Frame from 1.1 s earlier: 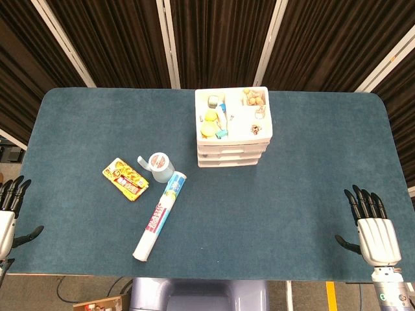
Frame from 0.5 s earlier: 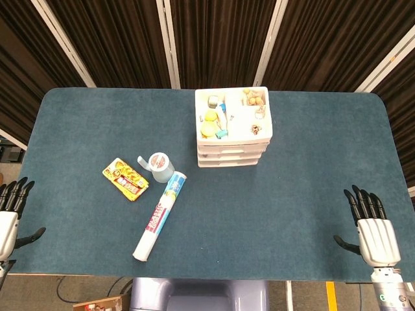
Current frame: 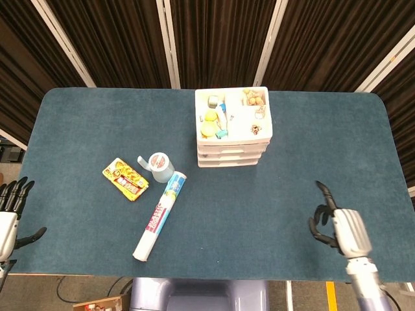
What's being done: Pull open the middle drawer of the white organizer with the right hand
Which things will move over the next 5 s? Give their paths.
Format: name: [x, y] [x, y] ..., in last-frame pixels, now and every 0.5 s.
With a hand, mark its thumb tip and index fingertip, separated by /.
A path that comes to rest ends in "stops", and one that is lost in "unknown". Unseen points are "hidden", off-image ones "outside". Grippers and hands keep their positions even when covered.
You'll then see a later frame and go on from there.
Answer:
clear plastic drawer: [230, 142] [230, 142] [230, 142] [230, 142] [230, 142] [228, 143] [225, 146] stops
right hand: [310, 219]/[316, 181] [269, 215]/[268, 170] [240, 202]/[241, 162] [227, 191]/[230, 155] [222, 183]/[223, 152] [219, 182]/[216, 155] [216, 186]/[210, 161] [215, 197]/[208, 169] [233, 194]/[228, 157] [243, 189]/[238, 154] [240, 183]/[235, 160]

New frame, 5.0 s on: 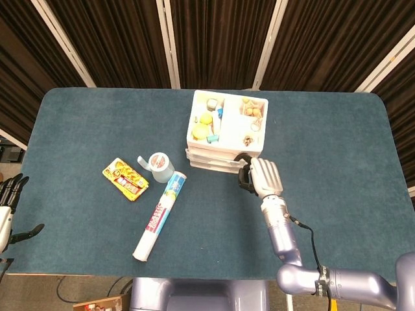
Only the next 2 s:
clear plastic drawer: [224, 148] [223, 152] [222, 160] [223, 170] [223, 170]
right hand: [240, 183]/[235, 160] [239, 187]/[234, 163] [243, 197]/[235, 173] [246, 212]/[237, 185] [247, 207]/[250, 167]

